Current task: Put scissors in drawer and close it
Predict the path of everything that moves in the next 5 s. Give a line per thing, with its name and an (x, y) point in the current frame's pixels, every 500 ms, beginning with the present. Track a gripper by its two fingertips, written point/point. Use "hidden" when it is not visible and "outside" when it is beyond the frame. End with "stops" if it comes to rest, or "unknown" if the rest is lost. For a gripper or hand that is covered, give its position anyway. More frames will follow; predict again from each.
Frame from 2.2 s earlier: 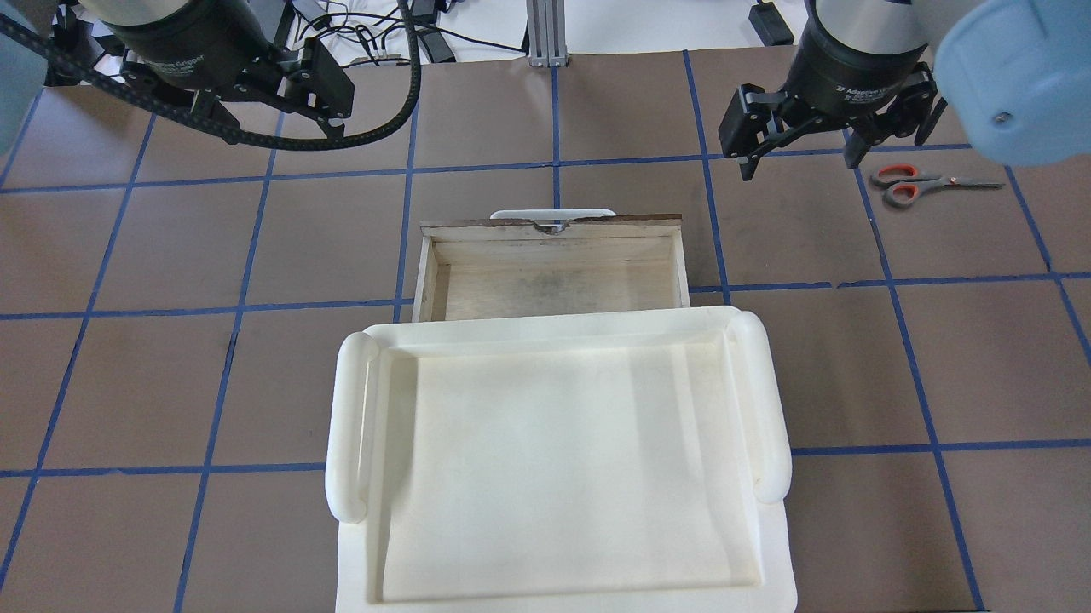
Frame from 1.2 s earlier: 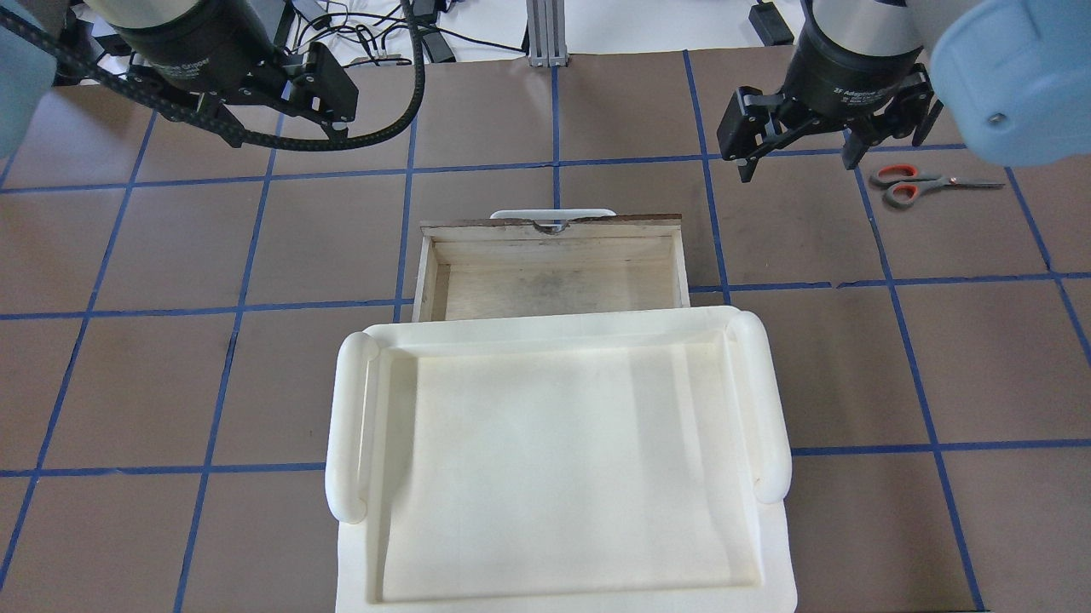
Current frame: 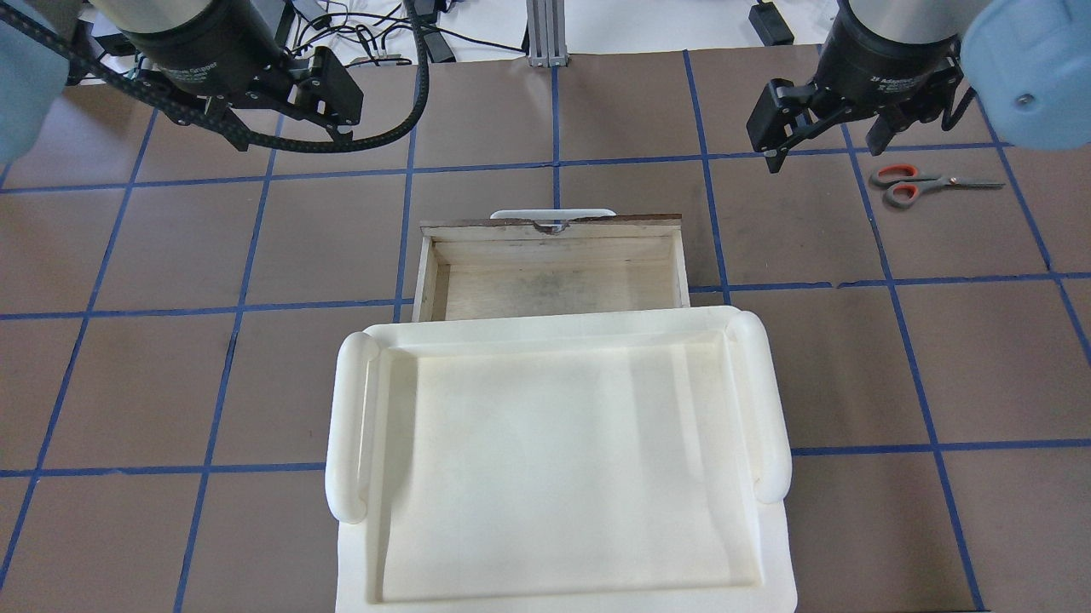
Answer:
robot's right gripper: (776, 163)/(869, 147) (778, 163)/(871, 146) (833, 159)/(920, 132) (943, 175)/(997, 132) (997, 198)/(1021, 147) (1001, 199)/(1007, 146) (982, 191)/(979, 137) (968, 202)/(958, 151) (968, 196)/(955, 145) (959, 201)/(946, 153) (952, 208)/(939, 161)

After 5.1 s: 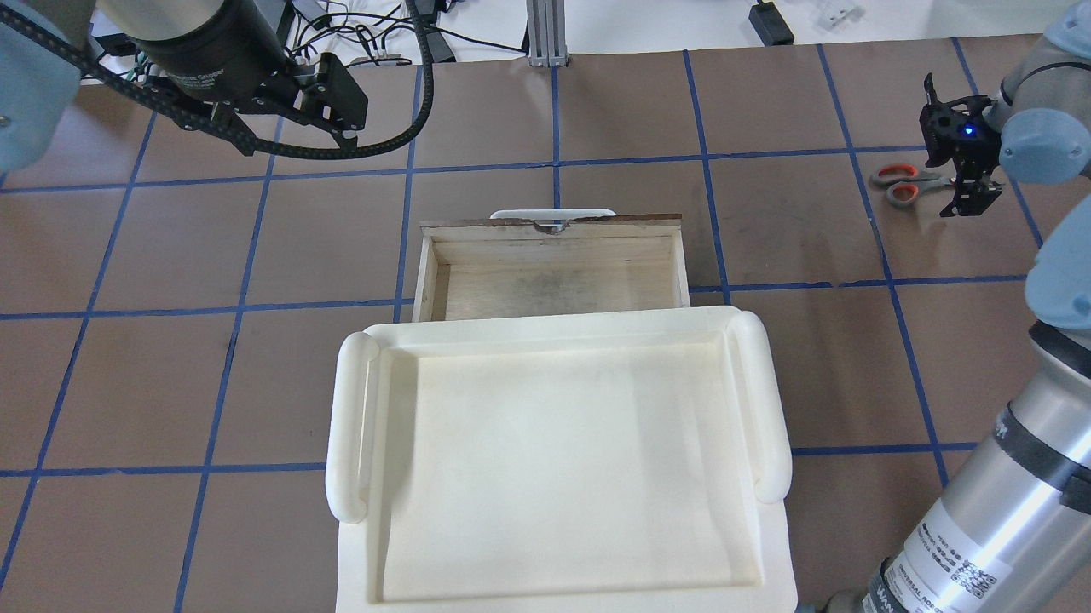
scissors with orange and grey handles: (929, 184) (929, 184) (935, 178) (943, 152) (944, 121) (874, 117) (746, 153) (640, 206) (582, 248) (563, 267) (558, 267)
robot's right gripper: (951, 208)/(938, 162) (947, 208)/(935, 166) (942, 196)/(937, 180) (949, 159)/(946, 151) (940, 126)/(938, 117) (876, 135)/(878, 125) (745, 175)/(751, 166) (641, 229)/(648, 220) (589, 271)/(593, 261) (574, 285)/(576, 276) (568, 284)/(571, 275)

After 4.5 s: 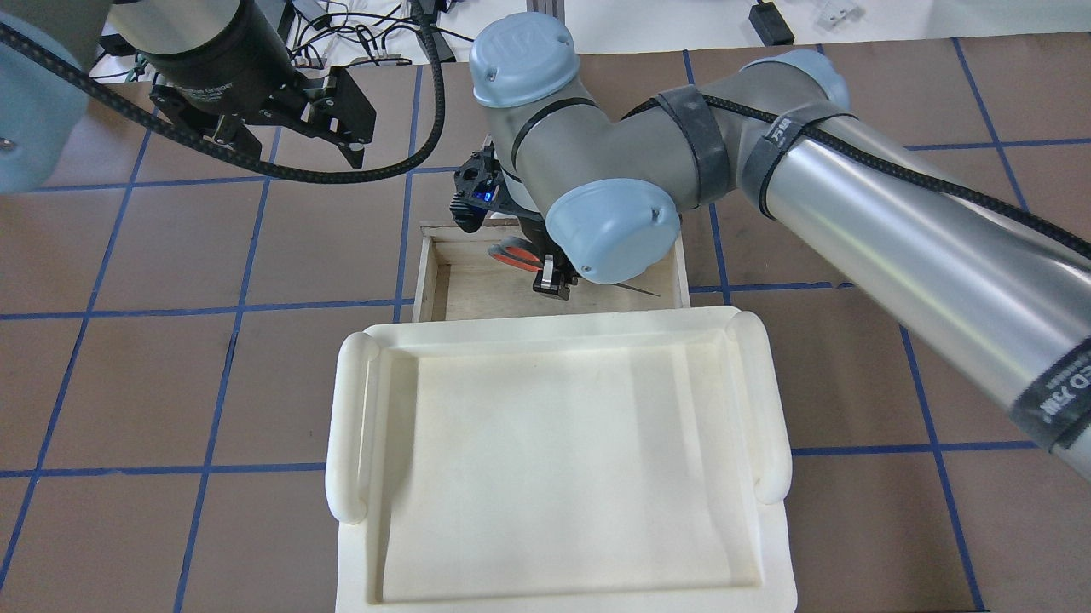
robot's right gripper: (573, 285)/(576, 276) (568, 284)/(571, 275) (561, 285)/(576, 241) (572, 248)/(611, 188) (691, 163)/(749, 106) (767, 147)/(849, 115) (743, 171)/(828, 159) (746, 163)/(837, 164) (745, 182)/(837, 184) stops

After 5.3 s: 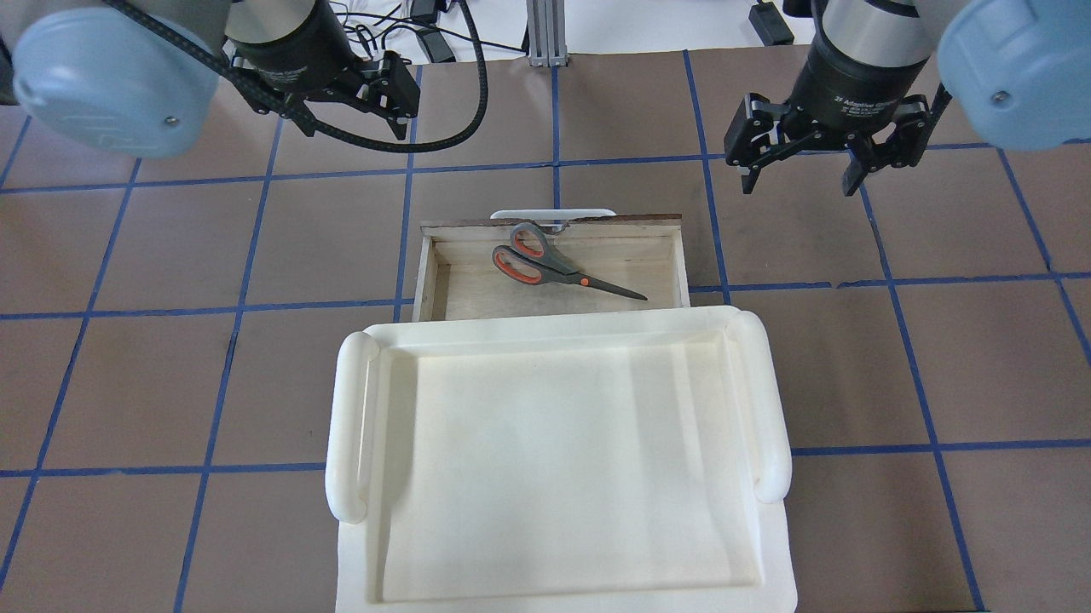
robot's left gripper: (316, 128)/(400, 130) (382, 80)/(456, 80) (453, 117)/(518, 118) (479, 162)/(540, 168) (484, 177)/(543, 186) (489, 179)/(548, 188) (493, 181)/(552, 187) (492, 193)/(551, 199) (490, 201)/(550, 207) (488, 209)/(548, 214) (482, 216)/(544, 221)

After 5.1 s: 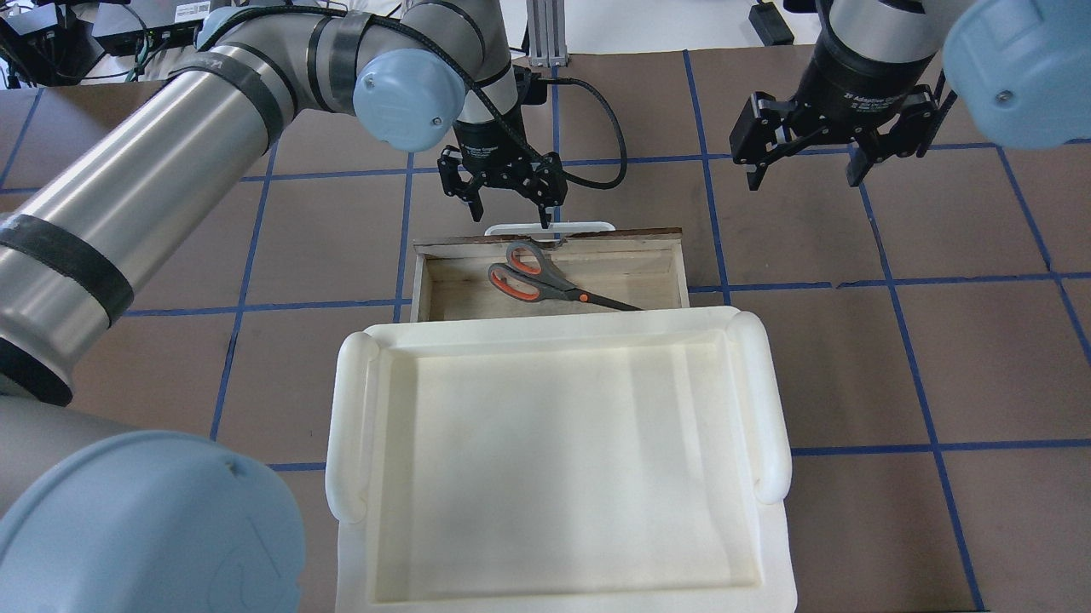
scissors with orange and grey handles: (557, 283) (557, 283) (557, 283) (557, 283) (557, 289) (555, 306) (552, 322) hidden hidden hidden hidden
wooden drawer with white handle: (549, 291) (549, 291) (549, 291) (549, 291) (548, 297) (547, 312) (545, 334) (545, 354) (544, 375) hidden hidden
robot's left gripper: (481, 216)/(544, 221) (494, 197)/(556, 198) (497, 199)/(557, 200) (495, 211)/(556, 212) (492, 223)/(554, 224) (488, 236)/(552, 238) (483, 257)/(548, 259) (476, 279)/(542, 282) (471, 297)/(539, 301) (473, 305)/(542, 309) (474, 312)/(542, 317)

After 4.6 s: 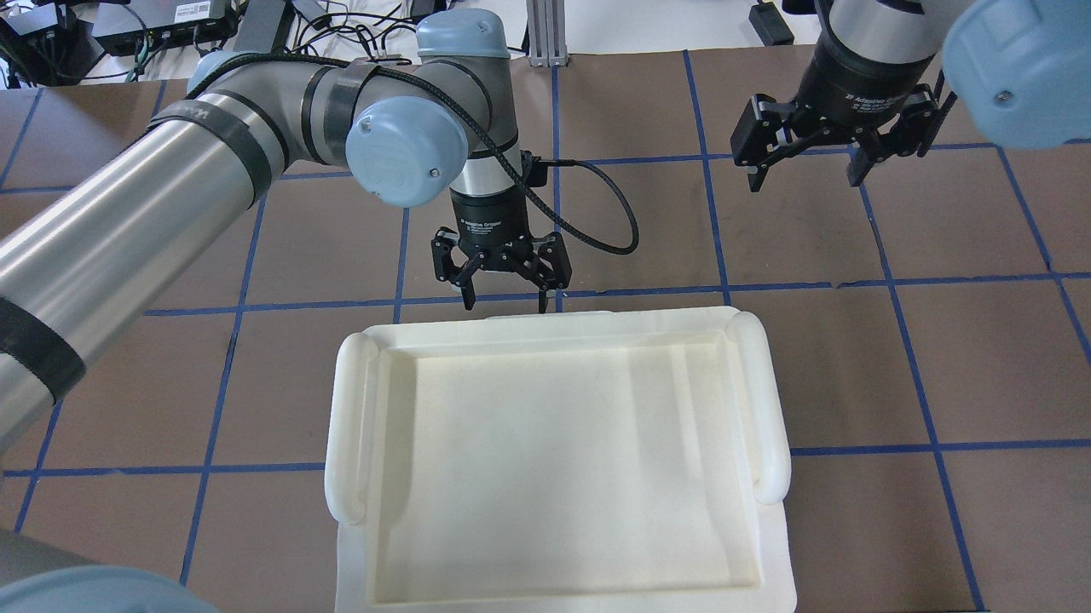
robot's left gripper: (474, 306)/(542, 311) (473, 313)/(542, 318) (475, 315)/(544, 320) (477, 316)/(546, 322) (472, 294)/(542, 298) (392, 211)/(469, 213) (223, 156)/(313, 148) (179, 158)/(274, 145) (197, 152)/(290, 139) (212, 153)/(304, 143) (205, 153)/(299, 146)

